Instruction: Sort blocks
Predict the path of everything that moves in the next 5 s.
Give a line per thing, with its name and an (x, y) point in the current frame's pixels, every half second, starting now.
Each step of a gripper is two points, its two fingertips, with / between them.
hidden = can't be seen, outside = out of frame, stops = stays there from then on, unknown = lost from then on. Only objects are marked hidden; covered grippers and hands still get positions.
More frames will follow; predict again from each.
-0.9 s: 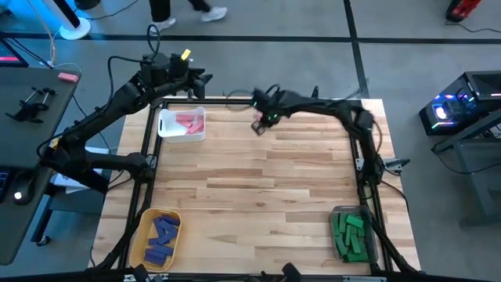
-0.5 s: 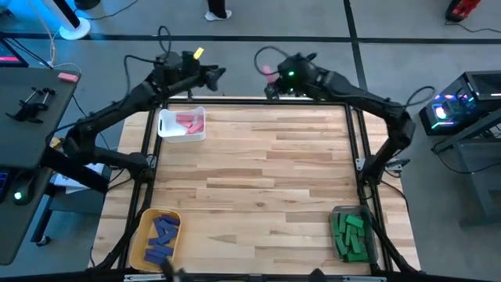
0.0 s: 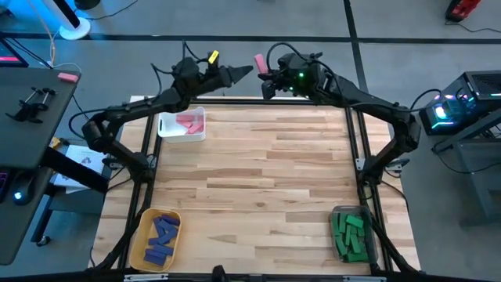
pink block: (261, 65) (257, 69) (254, 73) (241, 85) (222, 101) (202, 117) hidden hidden hidden (193, 126) (193, 126)
robot's left gripper: (252, 67)/(253, 67) (253, 69)/(255, 70) (254, 71)/(256, 72) (252, 73)/(252, 74) (195, 101)/(197, 101) (188, 115)/(189, 115) (184, 115)/(193, 117) (212, 122)/(213, 125) (213, 136)/(214, 141) (204, 151)/(204, 152) (199, 158)/(199, 158)
robot's right gripper: (266, 72)/(266, 72) (261, 78)/(261, 78) (258, 82)/(258, 82) (257, 83)/(262, 79) (270, 77)/(280, 71) (271, 83)/(281, 76) (279, 82)/(288, 75) (305, 120)/(313, 112) (307, 154)/(311, 148) (299, 149)/(299, 149) (298, 153)/(299, 152)

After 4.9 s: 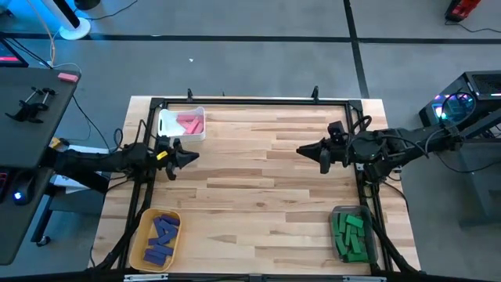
robot's right gripper: (299, 148)/(299, 148) (311, 159)/(311, 159) (320, 162)/(320, 162) (322, 168)/(322, 168) (314, 168)/(314, 168) stops

